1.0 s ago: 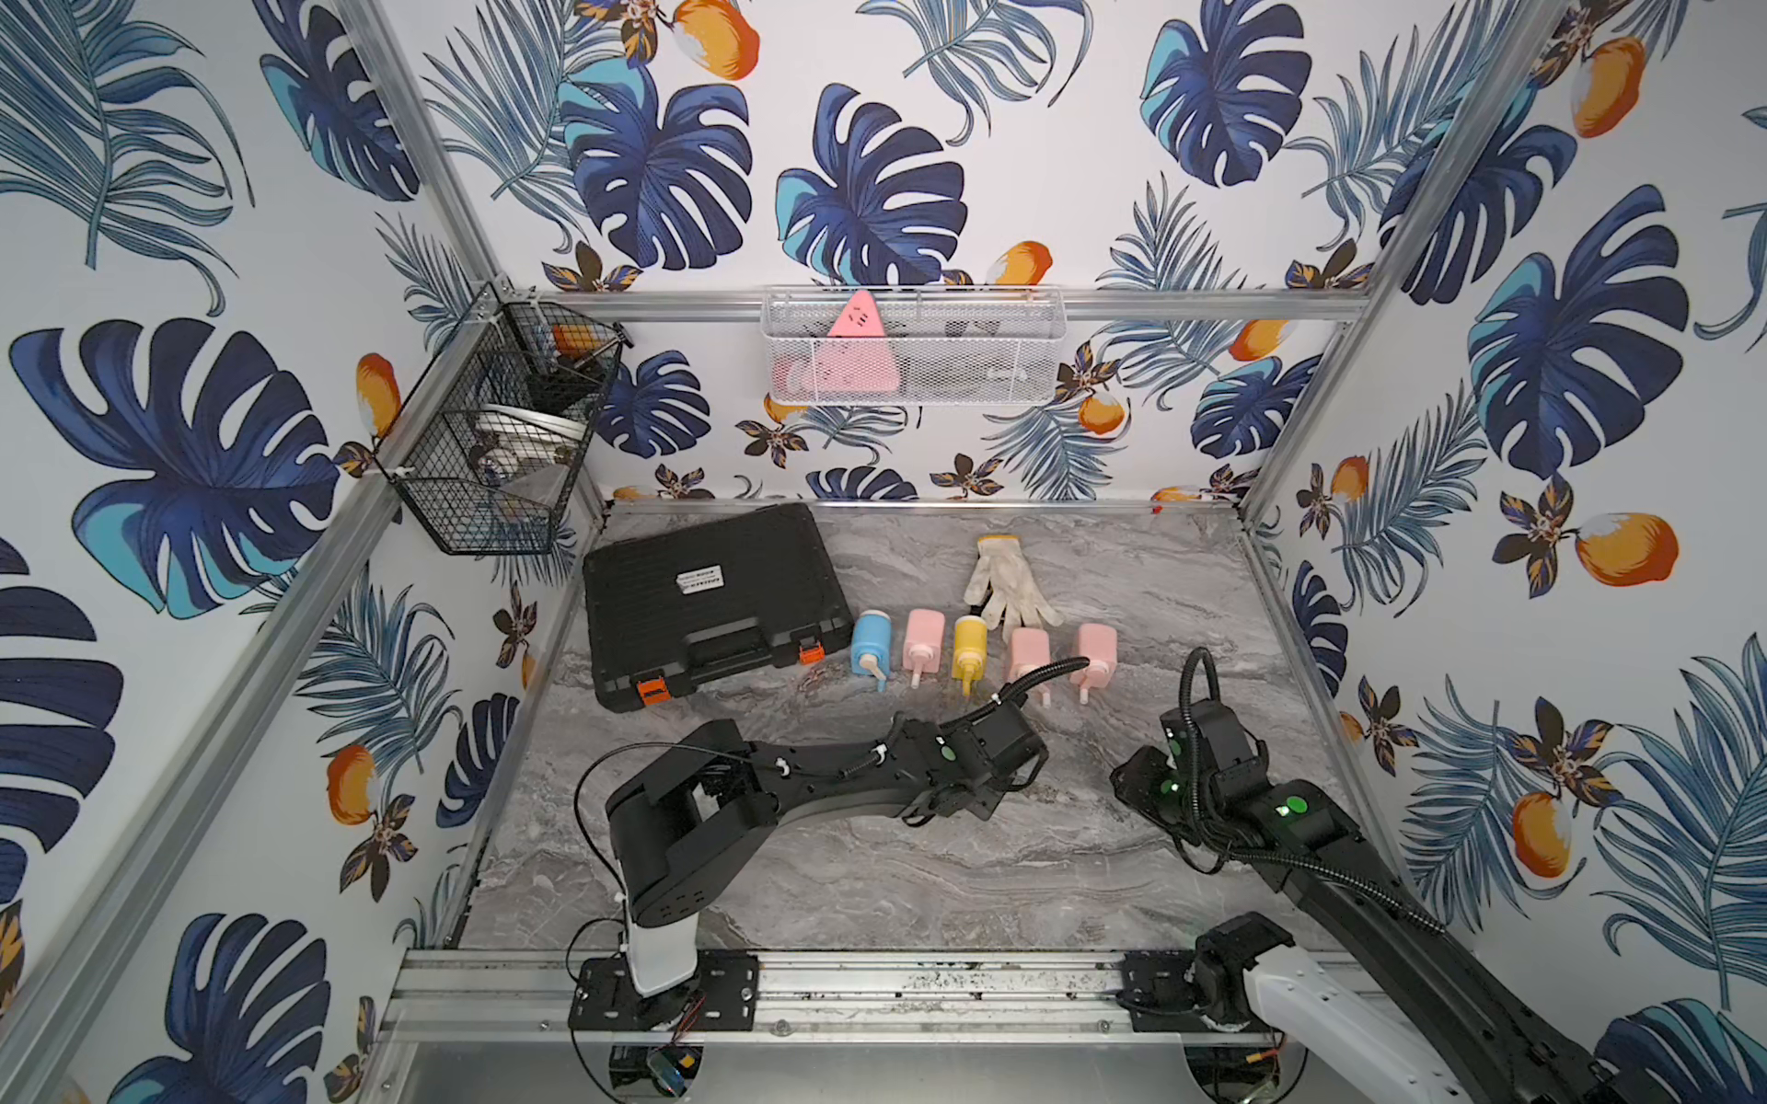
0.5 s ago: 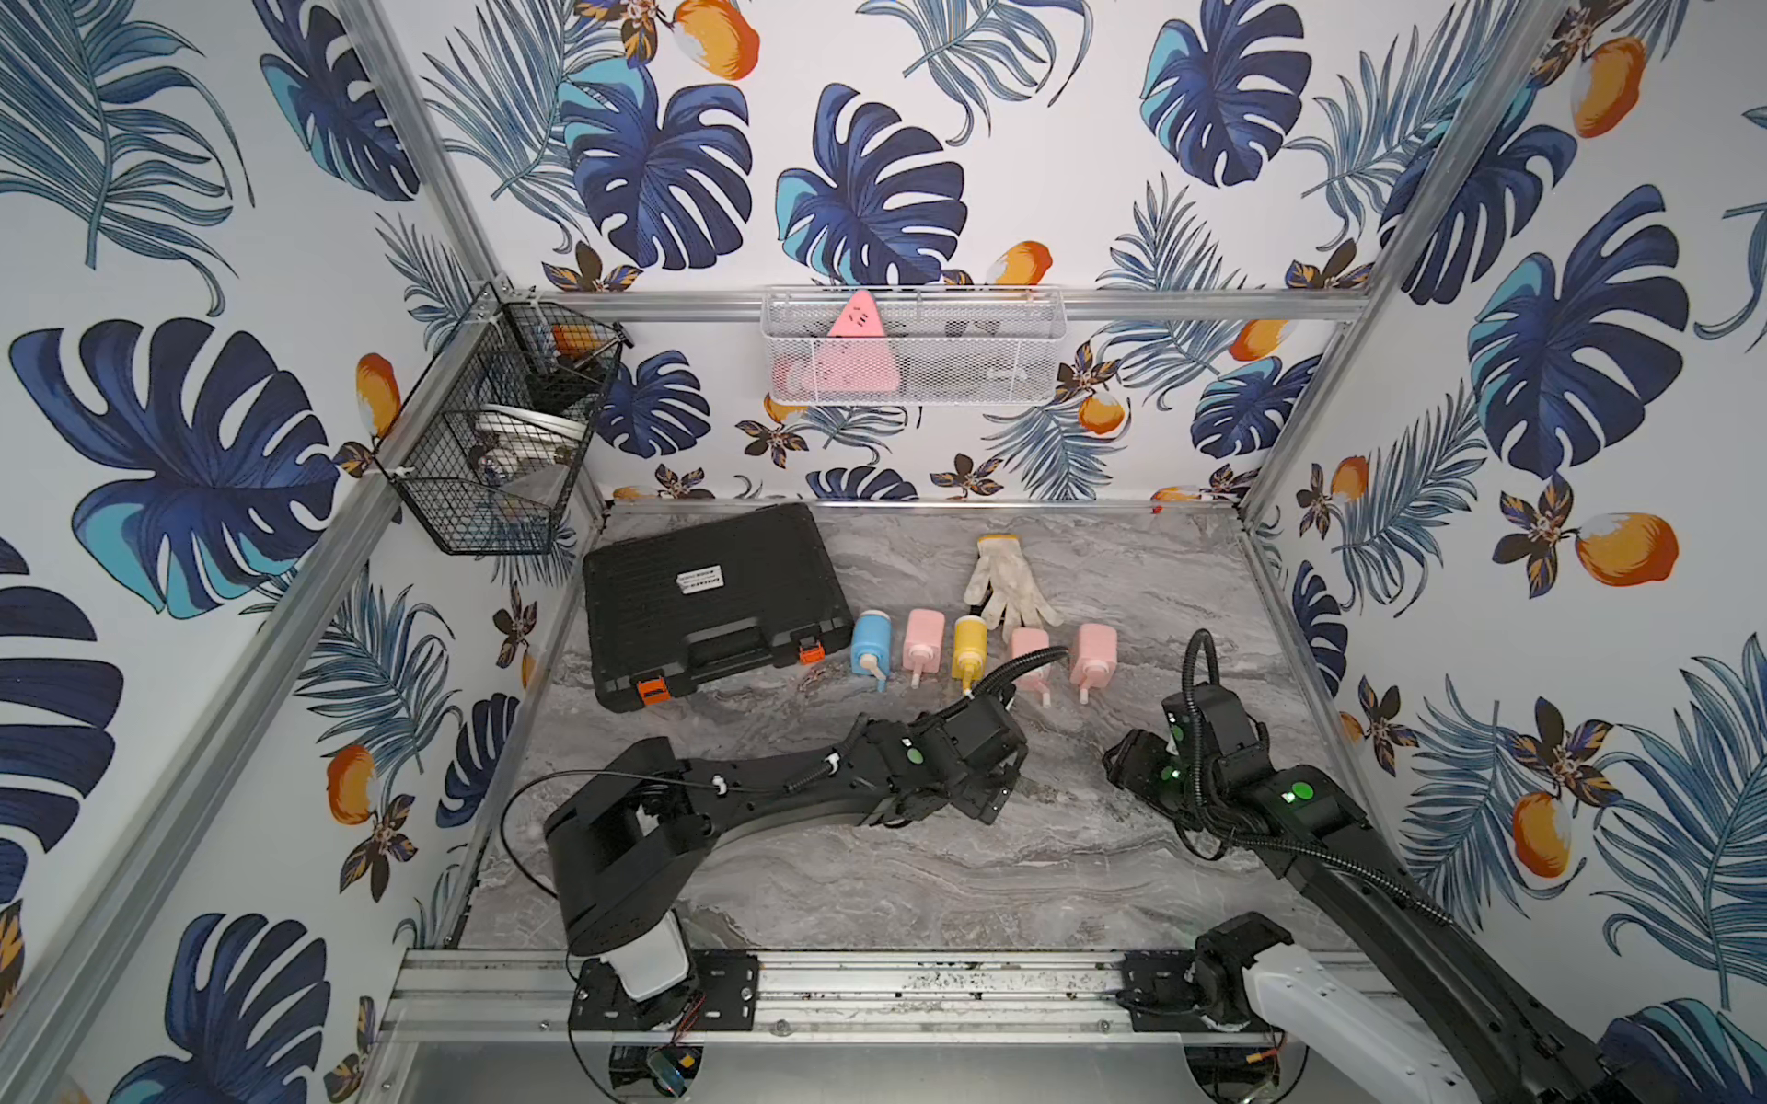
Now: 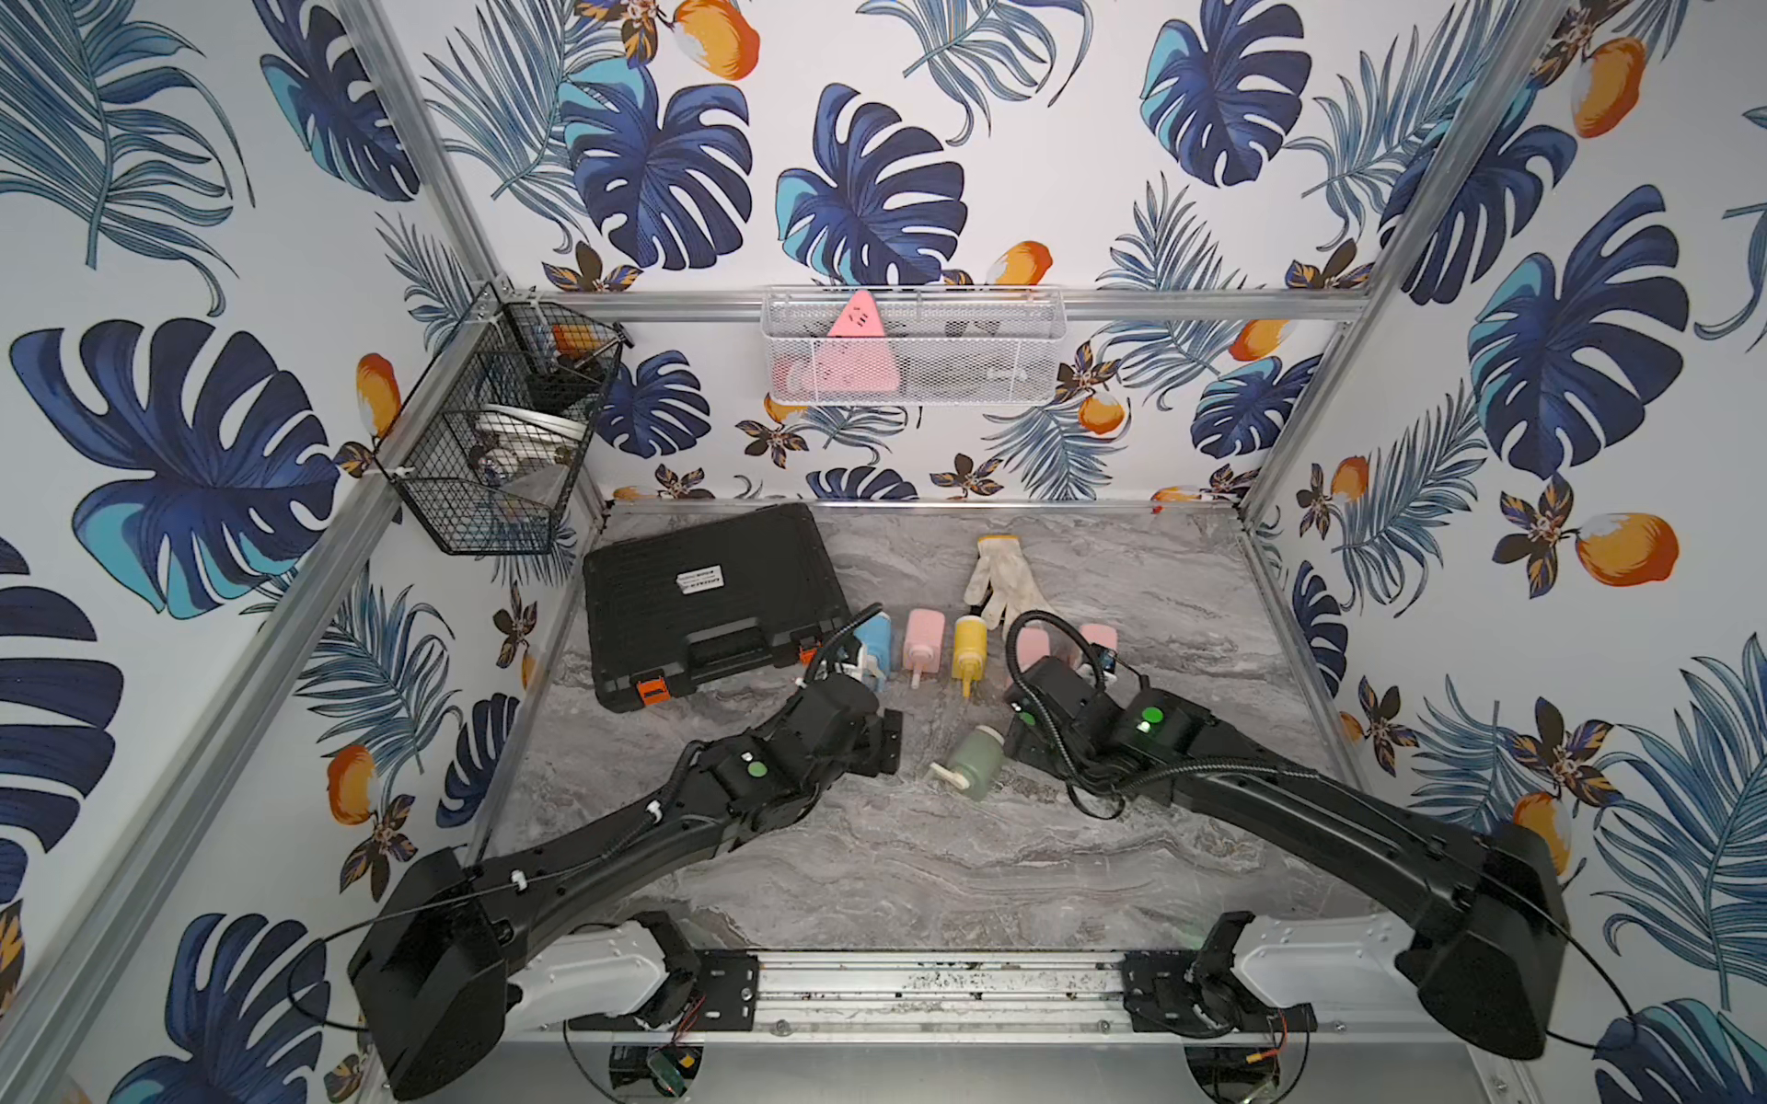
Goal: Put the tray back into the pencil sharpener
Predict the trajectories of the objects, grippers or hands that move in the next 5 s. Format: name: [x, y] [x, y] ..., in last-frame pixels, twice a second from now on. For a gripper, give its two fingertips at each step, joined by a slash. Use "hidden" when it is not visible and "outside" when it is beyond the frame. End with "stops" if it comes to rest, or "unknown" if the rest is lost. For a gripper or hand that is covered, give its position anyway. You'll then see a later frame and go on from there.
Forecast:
green pencil sharpener: [972, 762] [969, 762] [966, 759] [977, 759] [988, 759] [1092, 750] [1136, 716] [1156, 673] stops
robot's left gripper: [832, 706]/[898, 718] [762, 721]/[828, 711] [755, 724]/[820, 714] [752, 726]/[817, 714] [755, 721]/[818, 709] [756, 718]/[819, 706] [755, 713]/[817, 701] [759, 709]/[821, 699] [767, 707]/[828, 698] [772, 710]/[833, 700] [737, 697]/[803, 685]
robot's right gripper: [1015, 731]/[1074, 755] [961, 733]/[1022, 763] [954, 749]/[1001, 774] [961, 753]/[999, 774] [982, 751]/[1022, 772] [1092, 746]/[1137, 764] [1124, 715]/[1167, 732] [1140, 668]/[1181, 680] [1137, 654]/[1177, 663] [1131, 661]/[1181, 671] [1145, 657]/[1211, 679]

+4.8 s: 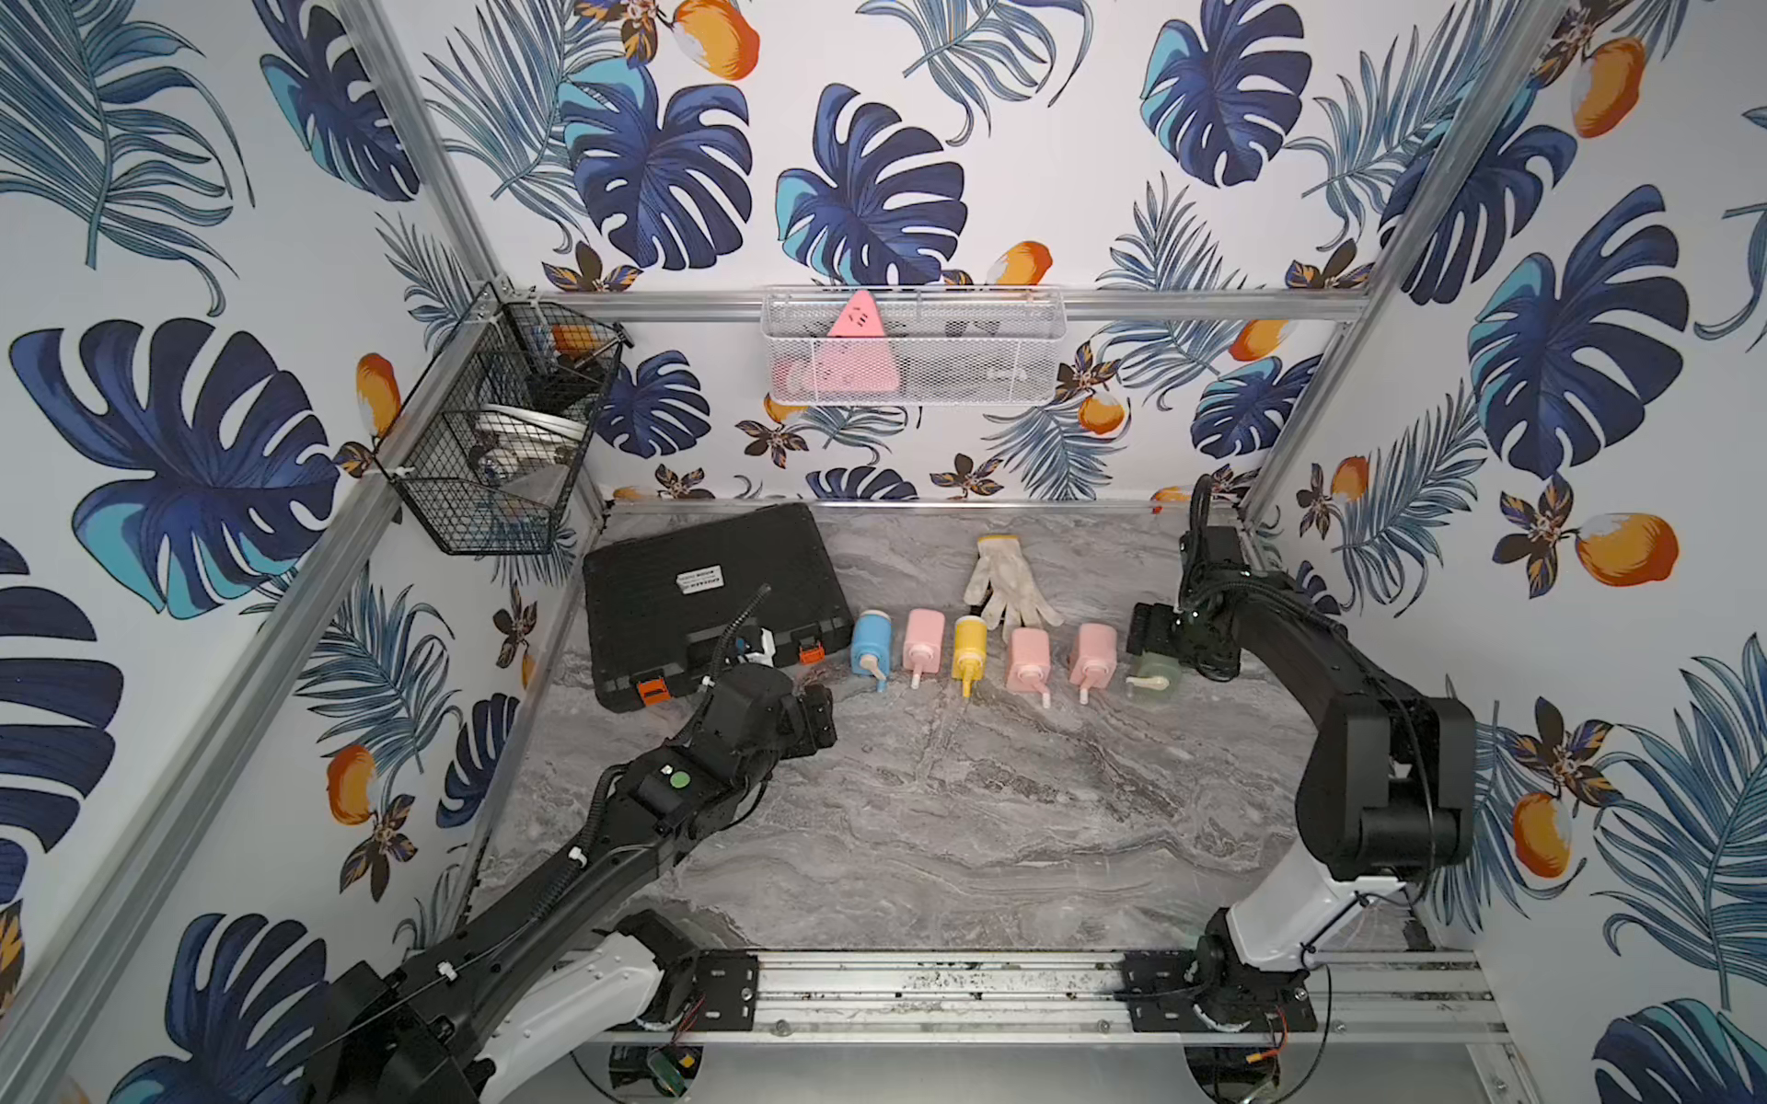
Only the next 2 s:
robot's left gripper: [767, 704]/[829, 693] [683, 681]/[758, 668] [671, 698]/[739, 689] [688, 676]/[752, 674] [706, 656]/[771, 661]
robot's right gripper: [1134, 646]/[1199, 661] [1151, 689]/[1214, 711] [1134, 671]/[1197, 683] stops

